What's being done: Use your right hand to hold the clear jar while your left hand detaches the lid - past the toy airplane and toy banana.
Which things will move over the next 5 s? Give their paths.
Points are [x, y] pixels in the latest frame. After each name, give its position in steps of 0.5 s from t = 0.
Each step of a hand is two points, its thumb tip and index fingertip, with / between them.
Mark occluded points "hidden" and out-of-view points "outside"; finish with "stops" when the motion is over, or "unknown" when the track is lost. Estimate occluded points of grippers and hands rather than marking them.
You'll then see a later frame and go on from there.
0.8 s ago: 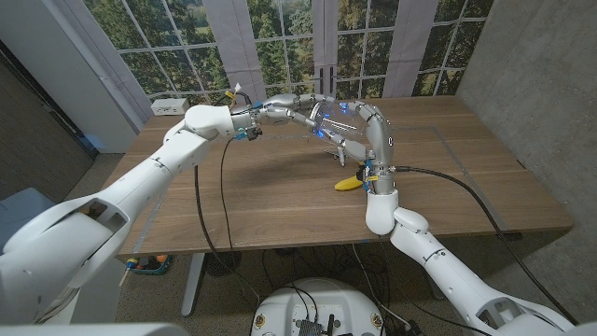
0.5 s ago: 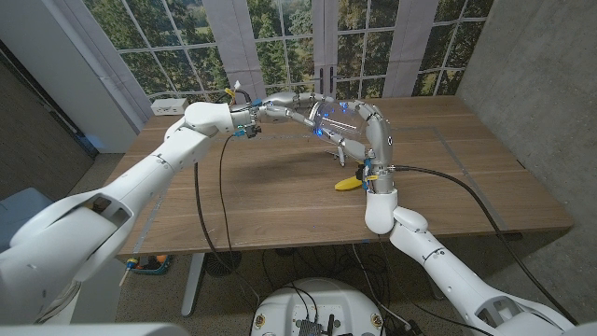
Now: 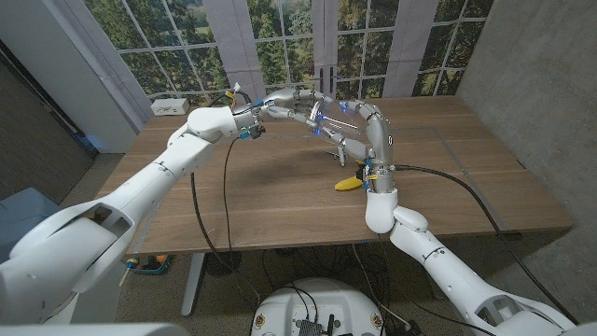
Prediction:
clear plastic jar: [340, 120] [340, 121] [342, 121] [342, 122] [343, 122] [344, 121] [344, 120] [344, 120] [345, 120] [343, 125] [340, 133]
round silver jar lid: [316, 114] [318, 116] [318, 118] [317, 121] [290, 175] [267, 266] [248, 312] hidden hidden hidden hidden
left: [315, 125]/[331, 100] [319, 122]/[328, 100] [319, 118]/[322, 103] [318, 112]/[321, 112] [317, 107]/[323, 119] [309, 94]/[321, 113] [300, 85]/[315, 100] [296, 81]/[307, 85] [298, 78]/[302, 78] [303, 69]/[301, 77] [304, 66]/[301, 76]

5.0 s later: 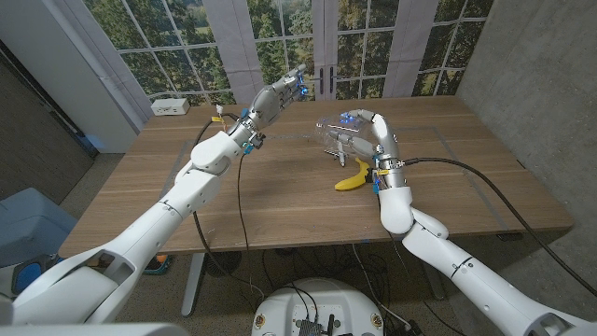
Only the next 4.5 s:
clear plastic jar: [340, 133] [336, 145] [332, 154] [328, 160] [326, 158] [329, 158] [333, 163] [331, 170] stops
left: [304, 66]/[301, 76] [303, 63]/[300, 74] [302, 63]/[300, 73] [303, 63]/[299, 73] [303, 62]/[300, 73] [303, 62]/[300, 73] [302, 61]/[298, 73] [298, 60]/[296, 72] [294, 62]/[293, 73] [289, 64]/[289, 76]
right: [329, 133]/[341, 116] [332, 143]/[336, 124] [331, 149]/[328, 134] [326, 155]/[321, 142] [326, 154]/[319, 141] [324, 152]/[321, 137] [319, 148]/[324, 129] [316, 133]/[326, 116] [326, 116]/[334, 105] [341, 105]/[343, 102]

